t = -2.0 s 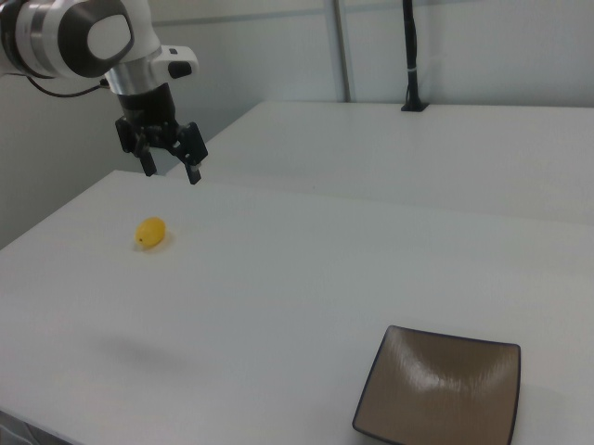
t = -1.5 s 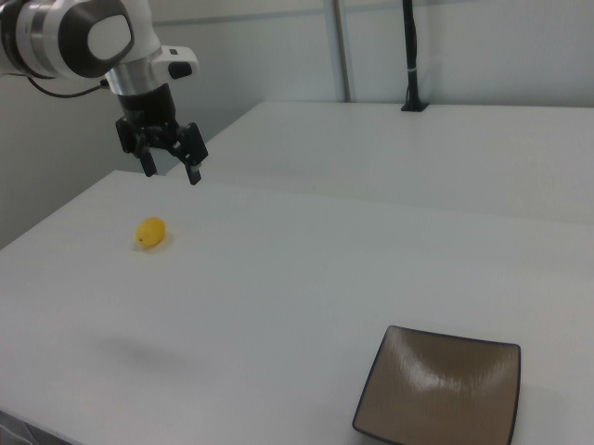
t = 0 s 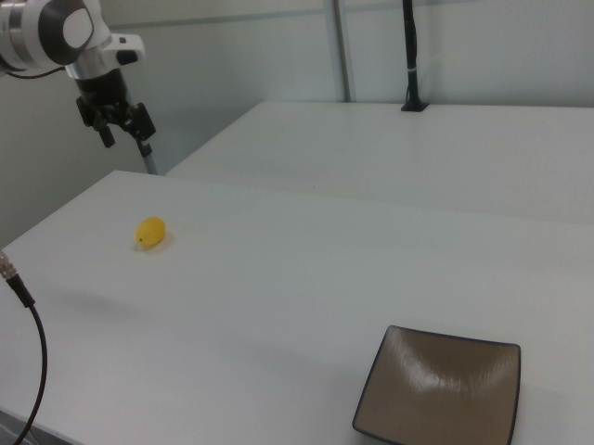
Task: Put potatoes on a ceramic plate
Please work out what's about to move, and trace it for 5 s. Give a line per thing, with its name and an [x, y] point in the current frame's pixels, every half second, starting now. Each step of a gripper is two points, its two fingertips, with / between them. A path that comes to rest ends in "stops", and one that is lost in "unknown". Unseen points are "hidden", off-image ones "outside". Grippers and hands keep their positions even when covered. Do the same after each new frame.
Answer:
yellow potato: [150, 232] [150, 232] [150, 232] [150, 232] [150, 232] [150, 232] [150, 232] [148, 233] [145, 230] [150, 206] [155, 181]
gripper: [147, 155]/[113, 146] [139, 160]/[108, 149] [152, 174]/[122, 164] [158, 198]/[127, 194] [158, 215]/[127, 212] [162, 220]/[132, 218] [166, 227]/[136, 224] [165, 237]/[135, 234] [159, 239]/[139, 238] [157, 233]/[136, 232] [170, 189]/[149, 188]

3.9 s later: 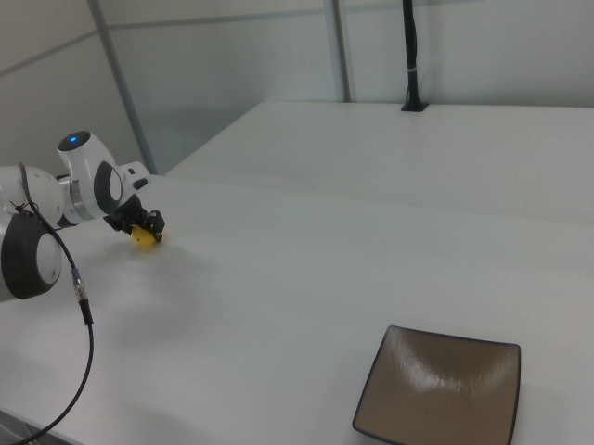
yellow potato: [145, 234] [149, 209] [154, 184] [159, 165] [176, 158] [229, 182] [301, 236] [373, 289] [411, 335] [429, 375] [433, 395]
gripper: [159, 239]/[139, 238] [157, 236]/[137, 235] [168, 193]/[147, 192] [174, 163]/[152, 162] [190, 170]/[162, 168] [251, 193]/[219, 191] [334, 244]/[296, 242] [407, 304]/[366, 299] [438, 357]/[399, 351] [453, 390]/[413, 382] [459, 386]/[400, 374]

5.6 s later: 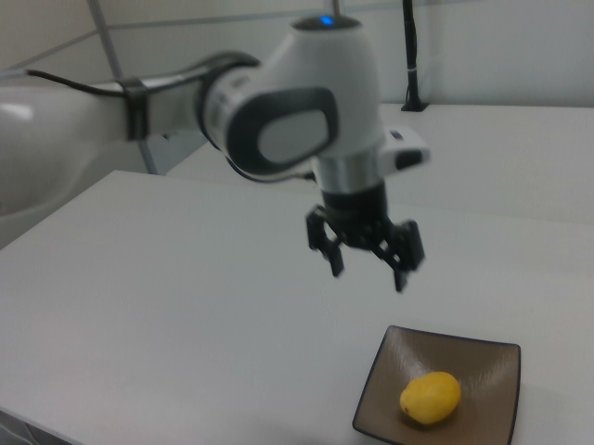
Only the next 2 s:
gripper: [398, 285]/[340, 272] [300, 214]/[248, 203] [228, 186]/[185, 176] [215, 187]/[172, 179] [231, 186]/[188, 180]

